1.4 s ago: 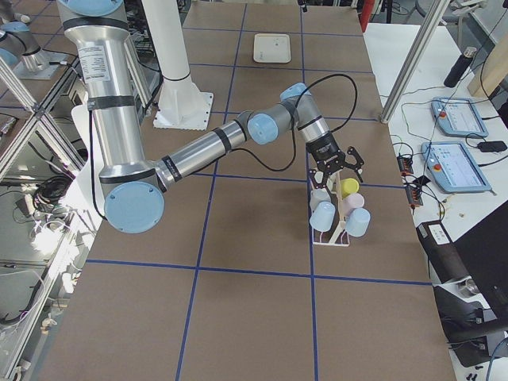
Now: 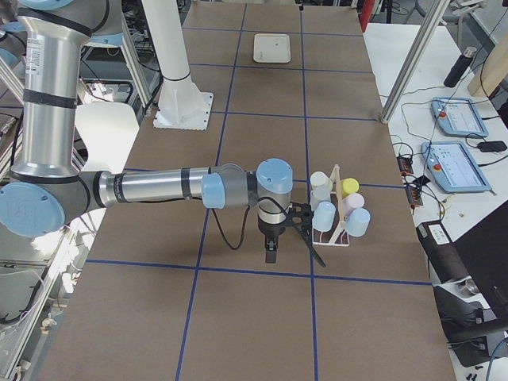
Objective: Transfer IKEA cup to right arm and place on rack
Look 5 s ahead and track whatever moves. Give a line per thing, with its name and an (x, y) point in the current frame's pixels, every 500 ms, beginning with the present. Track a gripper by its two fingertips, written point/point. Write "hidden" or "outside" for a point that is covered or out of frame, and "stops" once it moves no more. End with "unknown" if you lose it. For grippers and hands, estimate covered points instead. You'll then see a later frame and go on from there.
robot's left gripper: (309, 3)/(303, 10) outside outside outside stops
robot's right gripper: (273, 234)/(274, 260) (265, 235)/(262, 261) (265, 235)/(263, 262) (265, 235)/(262, 261) (263, 236)/(260, 262) (261, 237)/(258, 264) (263, 235)/(260, 261) (264, 233)/(262, 259) stops

